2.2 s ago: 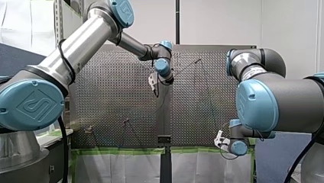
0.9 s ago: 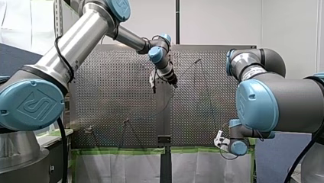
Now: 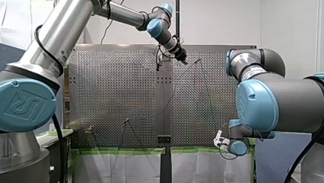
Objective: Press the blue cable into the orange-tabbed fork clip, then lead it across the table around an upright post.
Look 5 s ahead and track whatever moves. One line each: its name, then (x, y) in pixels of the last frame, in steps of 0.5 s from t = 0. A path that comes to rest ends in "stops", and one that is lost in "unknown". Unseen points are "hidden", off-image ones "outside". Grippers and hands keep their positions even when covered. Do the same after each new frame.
robot's left gripper: (186, 59) (191, 53) (190, 49) (189, 45) (185, 54) (183, 56) (182, 56) (181, 58) (173, 49) (170, 39) (167, 42)

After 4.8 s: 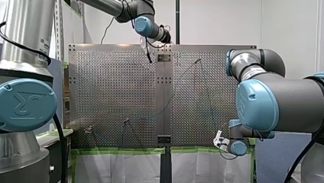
robot's left gripper: (168, 38) (167, 48) (165, 58) (163, 67) (159, 77) (154, 84) (147, 98) stops

